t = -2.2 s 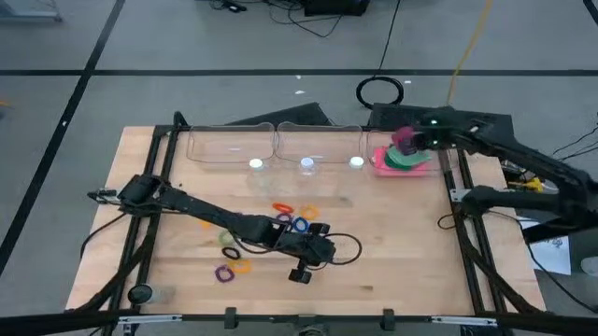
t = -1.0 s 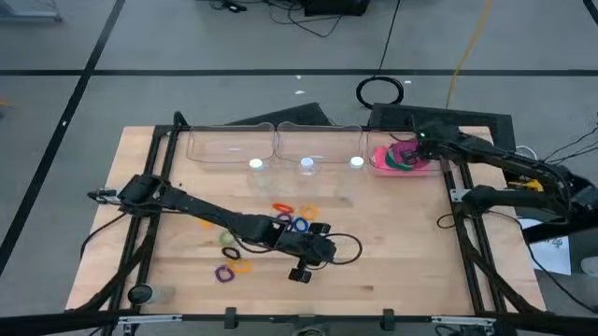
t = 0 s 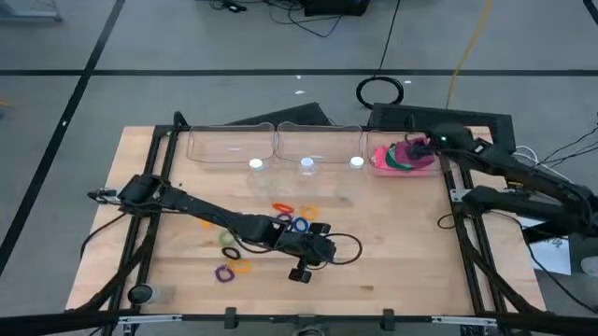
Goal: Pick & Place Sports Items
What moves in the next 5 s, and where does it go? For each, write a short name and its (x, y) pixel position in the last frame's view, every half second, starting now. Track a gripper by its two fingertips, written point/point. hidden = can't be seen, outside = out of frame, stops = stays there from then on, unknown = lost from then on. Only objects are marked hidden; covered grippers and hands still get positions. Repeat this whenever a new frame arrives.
left gripper: (320, 252)/(320, 256) (322, 250)/(322, 253) (324, 247)/(324, 251) (311, 237)/(311, 241) (274, 214)/(274, 217) (227, 189)/(227, 192) (209, 181)/(209, 183) stops
right gripper: (408, 147)/(411, 155) (408, 151)/(410, 160) (408, 151)/(409, 161) (409, 151)/(412, 163) (400, 155)/(404, 168) (381, 165)/(381, 168) (371, 160)/(367, 172) (361, 154)/(356, 172) (355, 153)/(350, 170) (354, 152)/(349, 164) (356, 148)/(351, 157)

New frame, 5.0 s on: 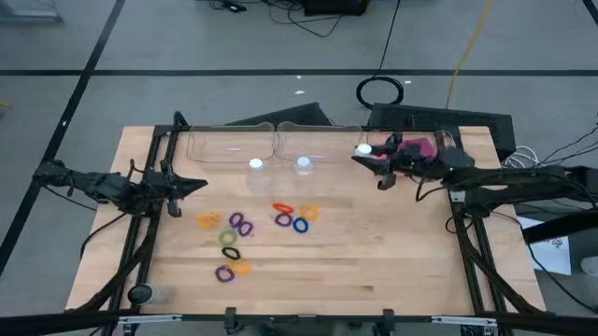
clear bottle with white cap: (358, 171) (348, 141) (337, 122) (339, 125) (341, 129) (341, 132) stops
left gripper: (207, 181)/(207, 184) (207, 181)/(207, 184) (207, 181)/(207, 184) (208, 182)/(208, 185) (208, 182)/(208, 185) (208, 182)/(208, 185) (208, 182)/(208, 185) (208, 182)/(208, 185) (209, 180)/(210, 184) (211, 170)/(216, 183) (223, 161)/(232, 180)
right gripper: (356, 148)/(351, 157) (347, 117)/(341, 125) (335, 98)/(329, 105) (336, 100)/(330, 106) (339, 103)/(334, 110) (339, 106)/(333, 112) (343, 107)/(335, 115) (351, 107)/(340, 117) (356, 115)/(344, 128) (348, 156)/(346, 170) (343, 178)/(348, 193)

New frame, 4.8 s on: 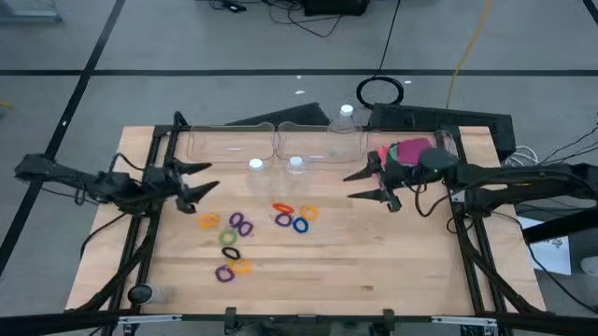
left gripper: (212, 164)/(220, 182) (243, 158)/(250, 178) (249, 147)/(254, 165) (253, 145)/(258, 164) (247, 148)/(250, 167) (245, 149)/(247, 168) (240, 149)/(243, 168) (235, 149)/(238, 168) (243, 156)/(244, 175) (256, 158)/(257, 177) (263, 158)/(264, 176)

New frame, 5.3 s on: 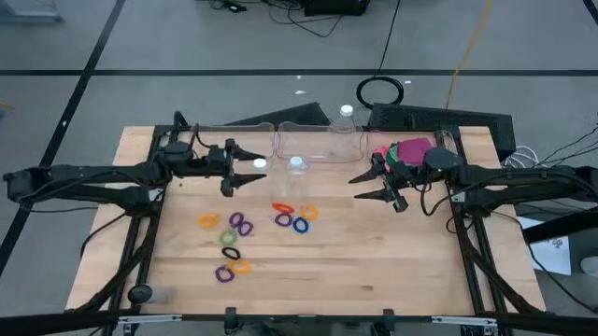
clear bottle with white cap: (260, 180) (259, 180) (258, 177) (256, 164) (260, 132) (282, 119) (287, 126) stops
left gripper: (266, 157)/(267, 175) (265, 160)/(266, 171) (261, 157)/(263, 167) (255, 144)/(258, 153) (254, 110)/(259, 118) (276, 96)/(280, 104) (286, 101)/(290, 109) (289, 102)/(294, 109) (290, 101)/(296, 109) (290, 101)/(297, 111) (285, 98)/(295, 109)

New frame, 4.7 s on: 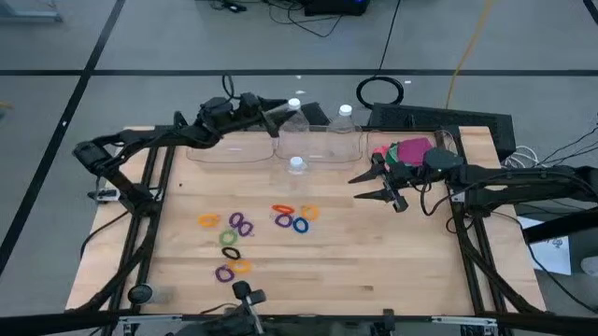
left gripper: (290, 101)/(298, 111) (282, 96)/(293, 108) (290, 105)/(297, 117) (293, 108)/(299, 119) (297, 110)/(301, 122) (300, 112)/(304, 124) (291, 108)/(295, 116) (291, 106)/(294, 115) (290, 106)/(294, 115) (288, 105)/(295, 114) (286, 103)/(295, 113)

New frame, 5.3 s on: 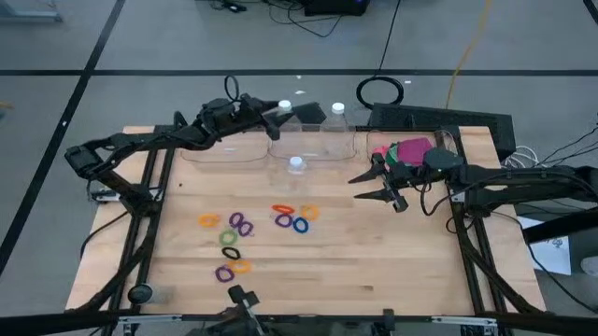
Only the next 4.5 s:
left gripper: (285, 103)/(295, 113) (283, 100)/(295, 113) (274, 101)/(288, 114) (260, 106)/(273, 118) (264, 131)/(271, 147) (282, 158)/(281, 179) (281, 155)/(280, 175) (279, 152)/(280, 171) (289, 150)/(291, 168) (303, 151)/(304, 168)

